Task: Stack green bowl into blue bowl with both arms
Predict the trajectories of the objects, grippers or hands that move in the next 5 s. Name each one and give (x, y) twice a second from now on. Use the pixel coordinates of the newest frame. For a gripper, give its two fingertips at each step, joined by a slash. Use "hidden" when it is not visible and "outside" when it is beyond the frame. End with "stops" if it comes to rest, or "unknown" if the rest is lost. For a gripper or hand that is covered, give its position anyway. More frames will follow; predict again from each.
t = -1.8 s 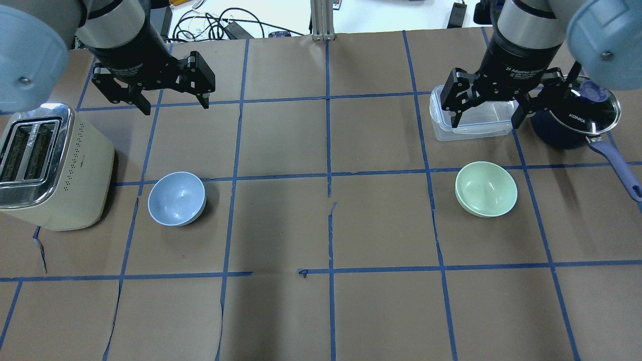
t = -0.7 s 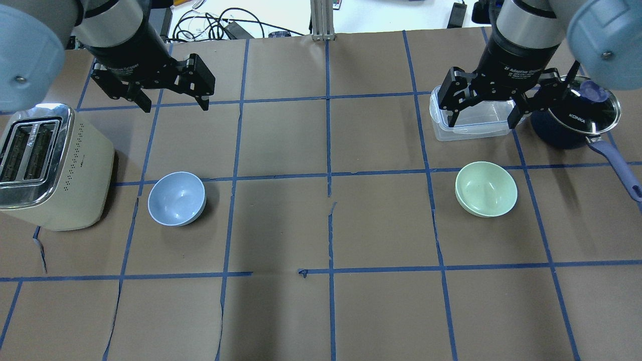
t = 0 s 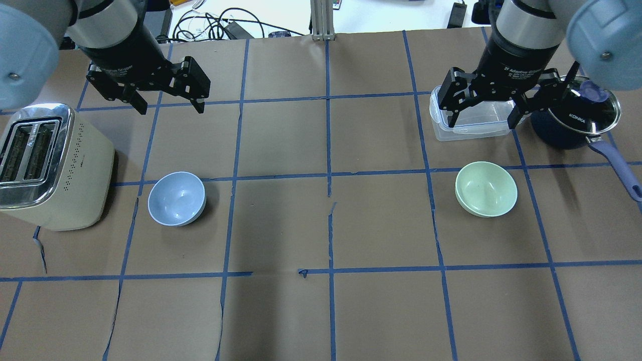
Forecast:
blue bowl: (177, 199) (177, 199) (177, 199) (177, 199) (177, 198) (179, 194) (182, 191) (210, 181) (268, 168) (317, 191) (330, 207)
robot's left gripper: (144, 111)/(198, 110) (149, 116)/(202, 115) (139, 122)/(192, 120) (106, 158)/(152, 153) (125, 186)/(164, 184) (137, 200)/(163, 198) (156, 200)/(162, 200) (176, 181)/(178, 181) (242, 172)/(244, 171) (294, 199)/(295, 198) (304, 213)/(306, 213)
robot's right gripper: (452, 123)/(507, 125) (452, 123)/(507, 125) (453, 123)/(508, 124) (454, 122)/(509, 124) (454, 121)/(509, 122) (459, 112)/(513, 114) (465, 130)/(514, 130) (448, 162)/(489, 160) (441, 186)/(480, 183) (443, 193)/(481, 188) (443, 197)/(479, 192)

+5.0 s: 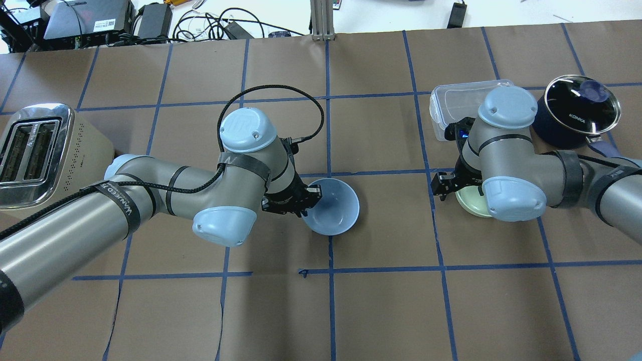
green bowl: (485, 190) (493, 192) (499, 188) (467, 175) (422, 161) (386, 167) (353, 181) (337, 191) (328, 201) stops
robot's left gripper: (304, 213)/(306, 212) (292, 207)/(311, 201) (230, 163)/(268, 153) (169, 125)/(215, 124) (147, 111)/(199, 111) (141, 115)/(193, 113) (142, 120)/(194, 118) (143, 122)/(195, 120) (141, 122)/(193, 120) stops
robot's right gripper: (443, 196)/(479, 192) (456, 201)/(475, 199) (469, 195)/(471, 195) (455, 168)/(457, 168) (395, 153)/(397, 153) (342, 171)/(344, 171) (322, 181)/(324, 181) (312, 188)/(314, 188) (305, 189)/(313, 190) (290, 166)/(325, 173) (347, 119)/(388, 125)

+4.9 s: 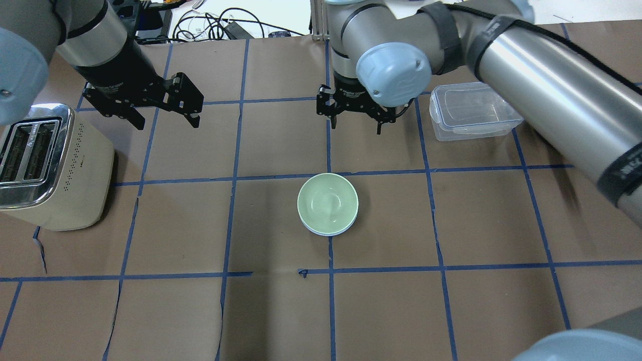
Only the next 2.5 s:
robot's right gripper: (339, 124)/(380, 130) (409, 100)/(455, 104) (443, 126)/(494, 129) (450, 132)/(504, 134) stops

